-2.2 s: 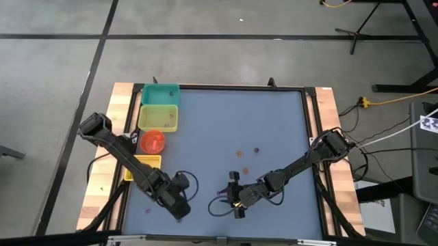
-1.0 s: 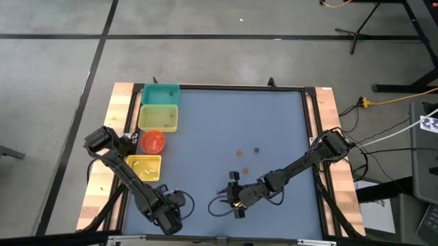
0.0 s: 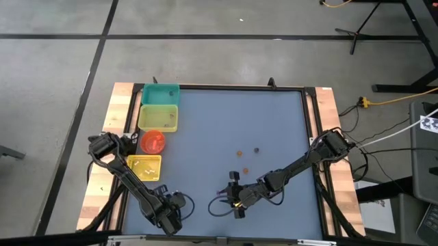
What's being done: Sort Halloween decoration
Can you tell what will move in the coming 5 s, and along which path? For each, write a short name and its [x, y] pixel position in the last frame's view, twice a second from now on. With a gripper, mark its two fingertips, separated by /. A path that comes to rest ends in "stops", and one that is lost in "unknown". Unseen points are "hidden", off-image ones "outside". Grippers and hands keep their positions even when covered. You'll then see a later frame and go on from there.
robot's left gripper: [171, 206]/[173, 213] [171, 207]/[173, 212] [171, 208]/[173, 212] [171, 208]/[173, 211] [172, 209]/[172, 210] [172, 209]/[172, 210] [172, 212]/[172, 212] [175, 206]/[175, 206] [161, 185]/[161, 185] [151, 174]/[151, 174] [150, 173]/[151, 175]

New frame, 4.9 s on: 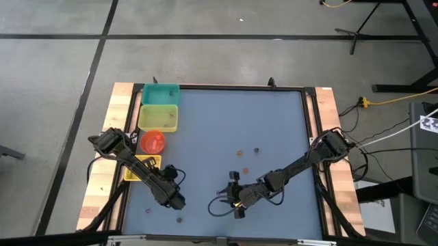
robot's left gripper: [150, 173]/[151, 174] [149, 171]/[152, 176] [149, 171]/[152, 177] [149, 171]/[152, 177] [163, 162]/[168, 168] [185, 156]/[190, 162] [190, 160]/[195, 166] stops
robot's right gripper: [220, 200]/[219, 193] [220, 200]/[219, 193] [220, 200]/[219, 193] [232, 194]/[231, 187] [254, 158]/[254, 151] [262, 143]/[262, 137] [259, 144]/[258, 138] [256, 152]/[255, 146] [256, 153]/[255, 148] stops

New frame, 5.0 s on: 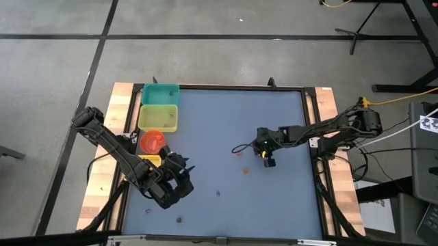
small black decoration: [256, 150] [239, 143] [222, 131] hidden hidden hidden hidden hidden hidden hidden hidden
robot's left gripper: [191, 160]/[195, 167] [198, 151]/[203, 156] [204, 143]/[210, 147] [219, 134]/[224, 137] [223, 131]/[228, 134] [224, 131]/[227, 133] [224, 132]/[226, 133] [225, 132]/[227, 133] [220, 125]/[222, 126] [196, 106]/[198, 107] [172, 87]/[174, 88]
robot's right gripper: [256, 153]/[255, 150] [238, 146]/[238, 143] [221, 133]/[221, 129] [221, 134]/[220, 130] [220, 134]/[220, 130] [220, 134]/[220, 129] [220, 134]/[220, 129] [220, 136]/[220, 127] [221, 130]/[223, 118] [230, 138]/[231, 127] [231, 143]/[231, 132]

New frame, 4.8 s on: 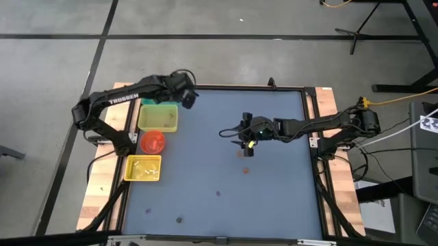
small orange pumpkin: [239, 153] [239, 153] [239, 153] [239, 153] [239, 153] [239, 153] [239, 153] [239, 153] [238, 153] [229, 149] [221, 141]
robot's left gripper: [178, 92]/[180, 94] [165, 86]/[167, 87] [164, 95]/[167, 96] [164, 94]/[170, 97] [164, 95]/[170, 98] [164, 95]/[170, 98] [164, 94]/[170, 98] [164, 94]/[170, 98] [164, 94]/[170, 97] [180, 88]/[185, 94] [196, 120]/[202, 123]
robot's right gripper: [231, 141]/[232, 130] [231, 143]/[231, 132] [231, 143]/[231, 132] [231, 143]/[231, 132] [237, 149]/[237, 139] [240, 157]/[238, 147] [240, 159]/[238, 150] [239, 157]/[239, 152] [238, 156]/[238, 152] [229, 153]/[228, 149] [217, 141]/[217, 136]

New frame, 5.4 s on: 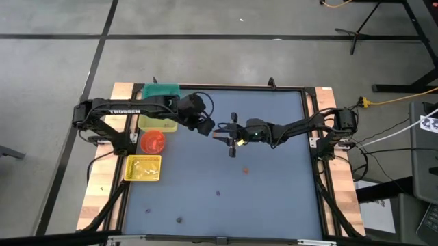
robot's left gripper: [206, 128]/[212, 130] [212, 128]/[217, 131] [212, 127]/[217, 130] [212, 127]/[217, 130] [213, 128]/[217, 129] [213, 128]/[216, 129] [214, 128]/[215, 129] [214, 128]/[215, 129] [214, 128]/[215, 128] [214, 128]/[215, 128] [187, 136]/[189, 137]
robot's right gripper: [213, 137]/[214, 132] [212, 133]/[212, 129] [211, 133]/[212, 128] [211, 132]/[212, 127] [212, 129]/[213, 125] [212, 129]/[213, 124] [212, 129]/[213, 124] [212, 129]/[213, 124] [212, 130]/[212, 126] [211, 135]/[213, 124] [217, 146]/[218, 135]

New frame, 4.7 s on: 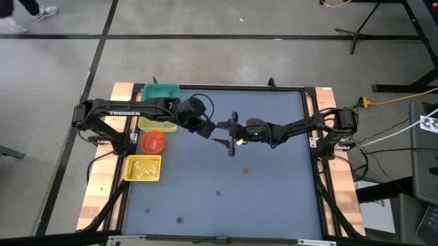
robot's left gripper: [210, 130]/[211, 131] [169, 138]/[170, 140] [159, 139]/[160, 140] [150, 140]/[152, 142] [153, 139]/[157, 145] [191, 151]/[195, 157] [217, 176]/[217, 184] [223, 188]/[221, 195] [221, 191]/[220, 198] stops
robot's right gripper: [213, 139]/[214, 127] [220, 148]/[221, 137] stops

